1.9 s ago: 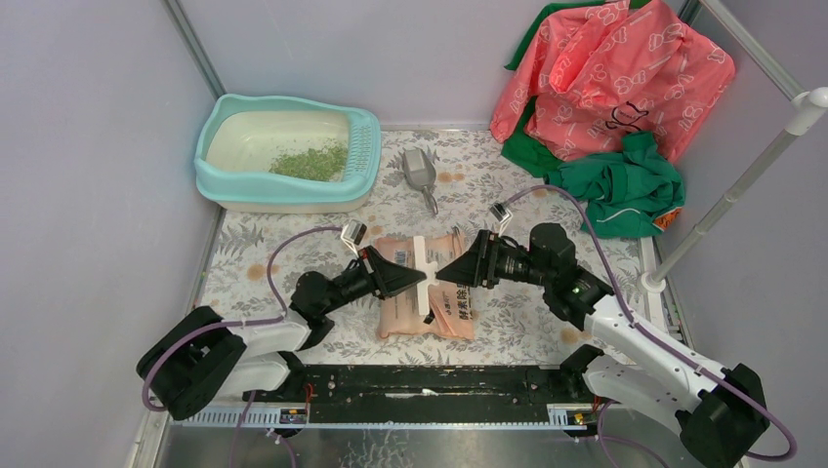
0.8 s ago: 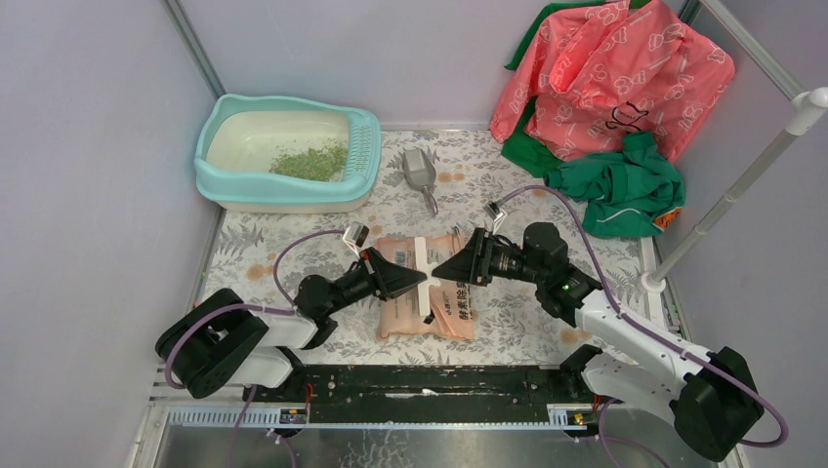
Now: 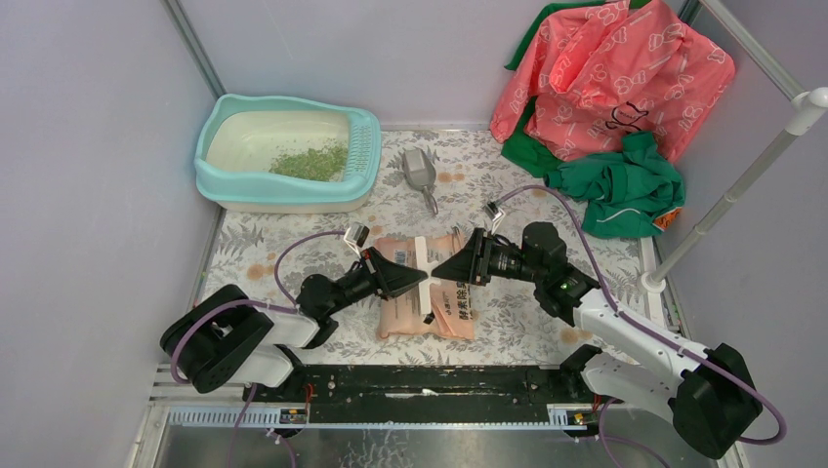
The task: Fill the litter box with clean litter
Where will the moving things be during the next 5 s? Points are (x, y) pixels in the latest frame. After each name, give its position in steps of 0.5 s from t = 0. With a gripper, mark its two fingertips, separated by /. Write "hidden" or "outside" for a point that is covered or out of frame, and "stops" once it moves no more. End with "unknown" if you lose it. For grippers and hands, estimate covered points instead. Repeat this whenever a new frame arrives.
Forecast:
white bag clip: (422, 275) (422, 275) (422, 275) (422, 275) (422, 275) (444, 270) (467, 264) (485, 263) (486, 265) (484, 263) (479, 257)
robot's left gripper: (428, 271)/(427, 270) (429, 272)/(426, 267) (428, 270)/(427, 269) (428, 269)/(427, 268) (427, 269)/(426, 268) (423, 269)/(419, 264) (430, 257)/(434, 254) (445, 284)/(449, 283) (435, 289)/(438, 289) (425, 291)/(427, 291) (425, 290)/(427, 290)
robot's right gripper: (432, 272)/(437, 273) (433, 275)/(436, 276) (433, 275)/(436, 276) (432, 274)/(437, 275) (434, 274)/(435, 275) (436, 277)/(437, 277) (482, 255)/(483, 256) (498, 263)/(499, 264) (498, 265)/(499, 266) (495, 263)/(496, 264) (490, 258)/(491, 259)

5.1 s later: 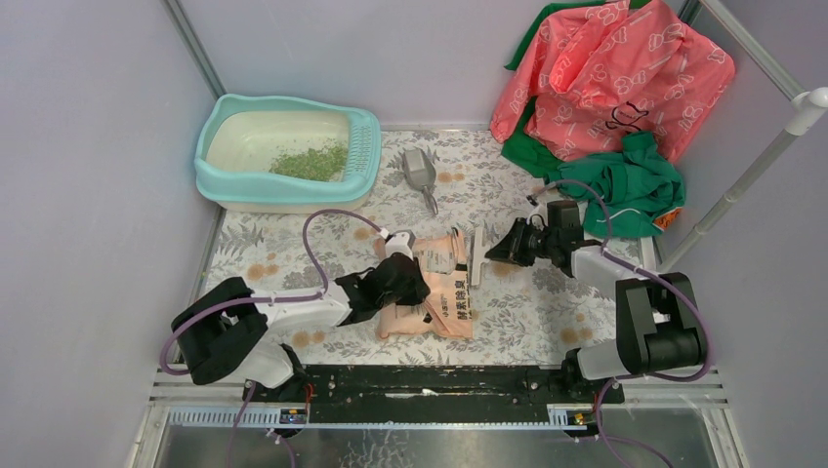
peach litter bag: (424, 287) (422, 287) (418, 290) (418, 290) (418, 290) (417, 290) (416, 291) (415, 291) (415, 291) (418, 285) (434, 262)
white bag clip: (477, 256) (472, 253) (467, 252) (462, 256) (457, 261) (454, 263) (453, 264) (454, 265) (455, 265) (454, 257) (451, 226)
robot's left gripper: (425, 290)/(428, 290) (423, 292)/(425, 291) (420, 293)/(422, 293) (419, 293)/(421, 293) (419, 293)/(421, 293) (419, 293)/(421, 293) (419, 293)/(421, 293) (419, 293)/(421, 293) (418, 293)/(427, 292) (409, 294)/(426, 292) (376, 295)/(397, 292)
robot's right gripper: (488, 255)/(489, 256) (483, 252)/(484, 253) (477, 251)/(478, 252) (468, 255)/(468, 256) (467, 260)/(467, 260) (463, 263)/(464, 263) (462, 264)/(462, 265) (452, 274)/(460, 279) (450, 315)/(461, 319) (444, 319)/(444, 319) (453, 256)/(453, 256)

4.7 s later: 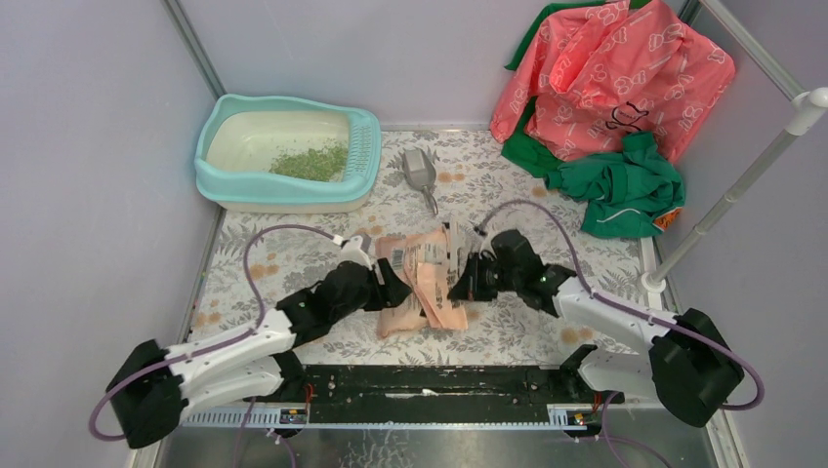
peach litter bag: (420, 281) (446, 247) (478, 215) (519, 208) (523, 220) (526, 233) (529, 243) stops
white bag clip: (453, 251) (449, 205) (467, 171) (527, 159) (545, 183) (562, 206) (576, 226) (576, 226) hidden hidden hidden
robot's left gripper: (390, 292)/(411, 289) (369, 302)/(390, 299) (366, 303)/(387, 300) (368, 308)/(389, 305) (374, 307)/(395, 304) (375, 306)/(396, 302) (368, 317)/(396, 314) (370, 315)/(396, 311) (359, 256)/(388, 247) (320, 229)/(344, 214) (303, 229)/(329, 219)
robot's right gripper: (449, 295)/(449, 295) (463, 234)/(463, 234) (503, 198)/(503, 198) (547, 196)/(547, 196) (546, 233)/(546, 233) (527, 238)/(556, 247) (507, 257)/(534, 266) (501, 255)/(527, 263) (469, 228)/(495, 237) (458, 197)/(484, 204) (534, 203)/(563, 214)

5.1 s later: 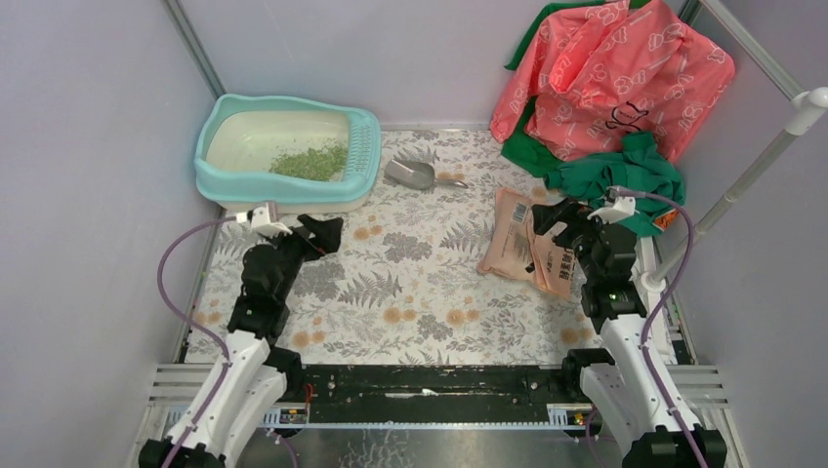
robot's left gripper: (315, 224)/(342, 218) (315, 139)/(349, 144) (295, 197)/(329, 190) (289, 220)/(322, 214) (291, 219)/(323, 215) (296, 223)/(328, 219) (293, 224)/(324, 221) (274, 233)/(306, 227) (287, 234)/(318, 229) (292, 216)/(323, 214) (292, 218)/(323, 216)
robot's right gripper: (535, 205)/(565, 214) (548, 133)/(587, 129) (554, 186)/(593, 193) (557, 220)/(592, 232) (561, 230)/(595, 243) (549, 228)/(584, 236) stops

